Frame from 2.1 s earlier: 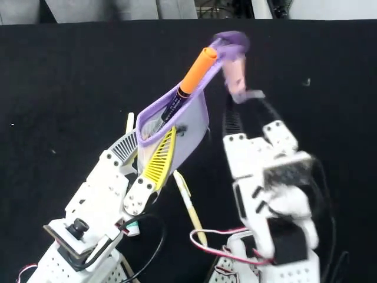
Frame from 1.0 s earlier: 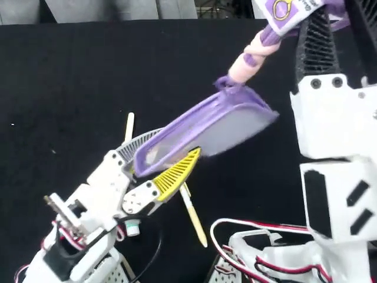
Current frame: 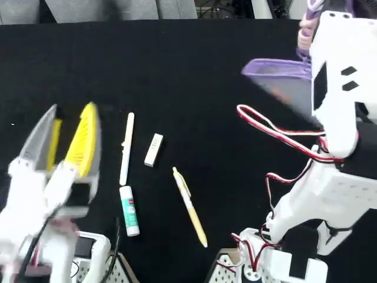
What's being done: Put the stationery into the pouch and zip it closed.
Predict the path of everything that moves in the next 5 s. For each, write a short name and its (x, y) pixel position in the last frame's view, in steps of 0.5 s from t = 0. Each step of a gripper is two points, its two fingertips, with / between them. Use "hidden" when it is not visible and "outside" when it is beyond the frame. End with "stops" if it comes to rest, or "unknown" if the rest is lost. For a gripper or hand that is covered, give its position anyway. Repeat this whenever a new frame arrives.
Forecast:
purple mesh zipper pouch: (293, 90) (290, 99) (284, 107) (260, 112) (242, 118) (253, 125) (263, 132) (262, 132) (259, 131) (257, 130) (245, 135)
orange-capped marker: (295, 105) (287, 110) (281, 113) hidden hidden hidden (258, 130) hidden hidden hidden (239, 130)
white pen: (127, 149) (127, 149) (127, 149) (127, 149) (127, 149) (127, 148) (127, 147) (134, 130) (143, 109) (135, 84) (152, 84)
left gripper: (57, 104)/(92, 103) (84, 106)/(110, 102) (107, 108)/(125, 103) (112, 110)/(128, 105) (118, 113)/(131, 108) (122, 116)/(133, 113) (126, 119)/(135, 118) (133, 98)/(143, 99) (140, 71)/(152, 73) (111, 57)/(130, 58) (120, 59)/(143, 60)
right gripper: (335, 0)/(350, 0) (333, 0)/(347, 0) (328, 3)/(341, 2) (312, 17)/(324, 14) (302, 30)/(313, 25) (317, 40)/(330, 34) (331, 49)/(348, 42) (327, 53)/(343, 44) (319, 55)/(334, 45) (311, 55)/(325, 45) (267, 72)/(277, 57)

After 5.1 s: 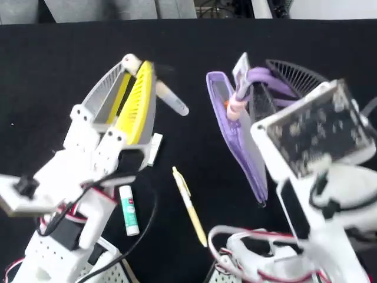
purple mesh zipper pouch: (242, 136) (232, 160) (231, 161) (231, 161) (229, 156) (224, 160) (228, 165) (227, 162) stops
orange-capped marker: (239, 130) hidden hidden hidden hidden hidden (223, 159) (225, 157) stops
white pen: (157, 85) (201, 71) (205, 74) (209, 77) (211, 104) hidden hidden hidden hidden hidden hidden
left gripper: (125, 60)/(148, 61) (175, 34)/(194, 32) (179, 36)/(198, 34) (183, 38)/(202, 37) (192, 65)/(208, 66) (199, 77)/(221, 83) (134, 59)/(161, 55) (117, 99)/(143, 94) (150, 147)/(173, 143) (166, 166)/(185, 161) (170, 175)/(184, 171)
right gripper: (257, 77)/(266, 60) (260, 97)/(268, 80) (259, 97)/(267, 79) (259, 97)/(267, 79) (265, 94)/(273, 78) (283, 80)/(293, 74) (297, 79)/(307, 73) (307, 79)/(317, 73) stops

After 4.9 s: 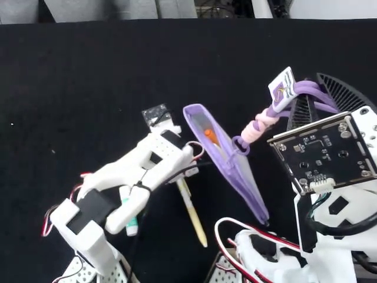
purple mesh zipper pouch: (227, 162) (231, 162) (237, 163) (232, 162) (230, 163) (229, 162) (228, 162) (228, 162) (228, 163) (229, 166) (230, 169)
orange-capped marker: (225, 157) (229, 156) (234, 157) (230, 157) (228, 157) (227, 157) (226, 157) (226, 157) (226, 157) hidden hidden
yellow click pen: (190, 207) (192, 206) (186, 210) (167, 160) (160, 118) (163, 82) (157, 86) (157, 101) (203, 110) (214, 136) (224, 162)
left gripper: (169, 175)/(184, 171) (176, 176)/(184, 173) (176, 178)/(185, 176) (154, 124)/(163, 121) (145, 81)/(156, 78) (131, 38)/(148, 34) (114, 39)/(134, 33) (118, 56)/(137, 50) (179, 58)/(199, 58) (188, 76)/(212, 81) (198, 95)/(225, 104)

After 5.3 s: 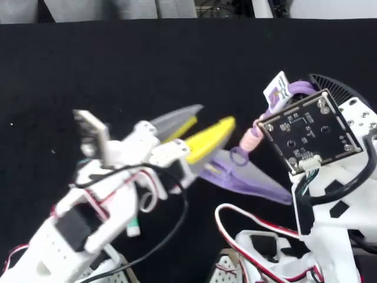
white eraser: hidden (154, 150) (154, 150) (154, 150) (153, 149) hidden (159, 105) (171, 122) (184, 140) (187, 140) hidden
left gripper: (203, 106)/(233, 119) (120, 99)/(146, 95) (121, 114)/(144, 108) (147, 136)/(166, 135) (151, 141)/(165, 142) (146, 101)/(160, 102) (148, 89)/(166, 92) (163, 114)/(184, 121) (177, 132)/(197, 140) (169, 125)/(190, 131) (141, 105)/(166, 107)

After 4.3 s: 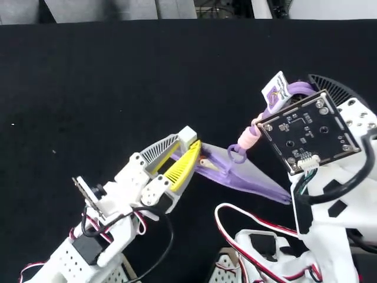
purple mesh zipper pouch: (230, 169) (228, 172) (225, 176) stops
orange-capped marker: (224, 169) (223, 173) (222, 178) stops
yellow click pen: (227, 173) (228, 176) (229, 178) stops
green and white glue stick: (130, 210) (130, 210) (130, 210) (130, 210) (130, 210) (130, 210) (129, 210) (129, 210) (130, 196) (131, 161) (152, 156)
left gripper: (180, 133)/(200, 140) (152, 113)/(176, 117) (125, 94)/(152, 93) (35, 84)/(63, 71) (74, 138)/(100, 135) (98, 174)/(122, 170) (115, 194)/(134, 189) (121, 194)/(136, 192) (122, 178)/(137, 177) (125, 139)/(141, 139) (141, 133)/(161, 137)

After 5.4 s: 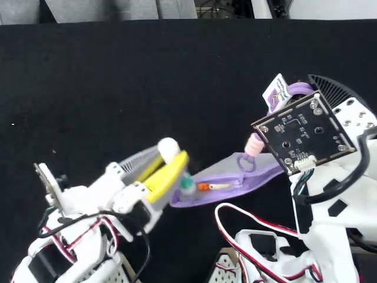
purple mesh zipper pouch: (228, 179) (229, 179) (234, 172) (244, 172) (258, 167) (264, 167) (265, 168) (256, 152) (238, 146) (238, 154) (246, 160)
orange-capped marker: (224, 182) (226, 183) hidden (239, 170) hidden hidden hidden hidden hidden hidden (240, 164)
yellow click pen: (232, 183) (233, 183) (236, 177) (243, 175) hidden hidden hidden hidden hidden hidden hidden
green and white glue stick: (178, 167) (190, 179) (202, 154) (232, 157) (255, 150) (261, 150) (260, 157) (235, 134) (188, 135) (187, 167) (206, 186)
left gripper: (161, 146)/(186, 153) (176, 155)/(199, 166) (181, 137)/(206, 147) (213, 137)/(237, 146) (239, 128)/(259, 141) (251, 128)/(272, 146) (260, 136)/(282, 160) (236, 117)/(264, 133) (199, 109)/(231, 120) (153, 98)/(186, 103) (119, 83)/(153, 81)
right gripper: (300, 81)/(309, 75) (300, 81)/(309, 75) (300, 81)/(309, 75) (300, 81)/(309, 75) (300, 81)/(309, 75) (300, 81)/(309, 75) (300, 81)/(309, 75) (300, 81)/(309, 75) (303, 75)/(314, 68) (317, 68)/(329, 61) (327, 65)/(340, 58)

